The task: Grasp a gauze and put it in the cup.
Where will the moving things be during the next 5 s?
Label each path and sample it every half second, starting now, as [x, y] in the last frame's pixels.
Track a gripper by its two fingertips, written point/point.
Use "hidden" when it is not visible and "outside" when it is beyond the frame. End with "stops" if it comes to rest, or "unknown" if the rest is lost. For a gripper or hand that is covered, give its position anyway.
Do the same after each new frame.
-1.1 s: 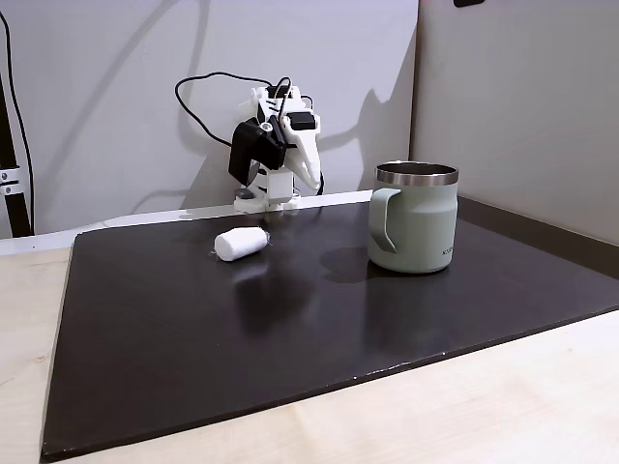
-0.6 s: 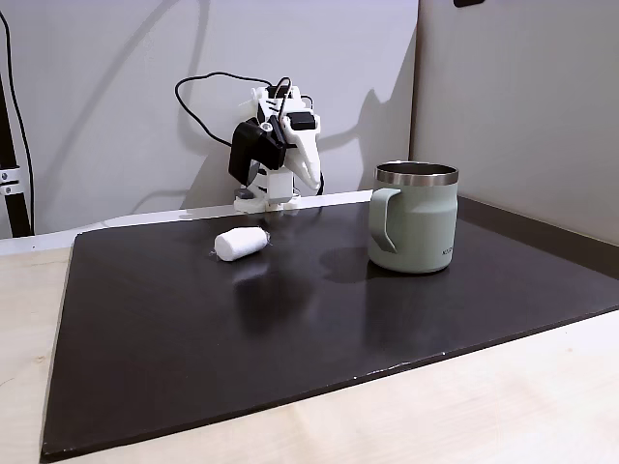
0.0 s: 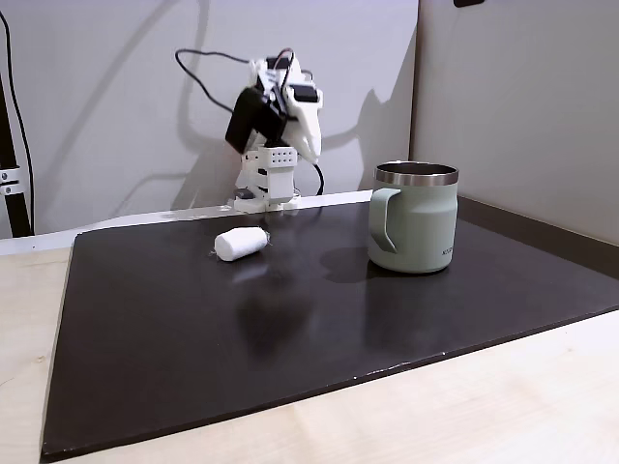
white gauze roll: [241, 244] [241, 244] [241, 244] [241, 244] [241, 244] [237, 242] [228, 237] [229, 185] [253, 112] [311, 96] [387, 99]
white robot gripper: [312, 162]/[317, 160] [283, 116]/[290, 108] [241, 139]/[261, 127] [219, 173]/[255, 174] [213, 219]/[246, 224] [217, 240]/[245, 246] [221, 245]/[232, 250] [221, 194]/[230, 200] [247, 118]/[259, 120] [301, 104]/[316, 103] [377, 107]/[398, 104]

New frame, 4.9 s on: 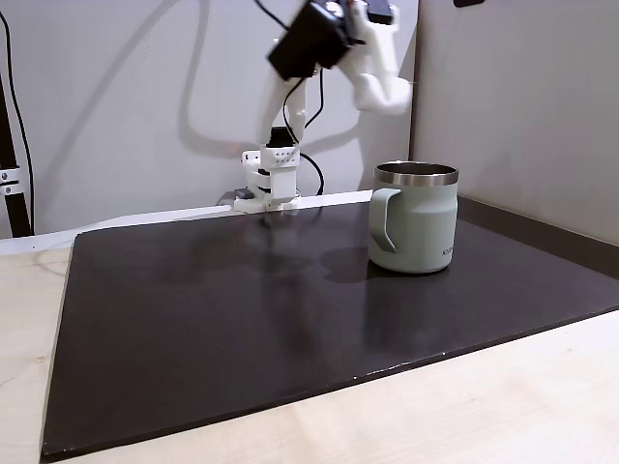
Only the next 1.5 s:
white gauze roll: [382, 95] [409, 114] [412, 124] hidden
white robot gripper: [372, 103]/[392, 100] [398, 123]/[421, 120] [399, 133]/[428, 128] [399, 137]/[437, 119]

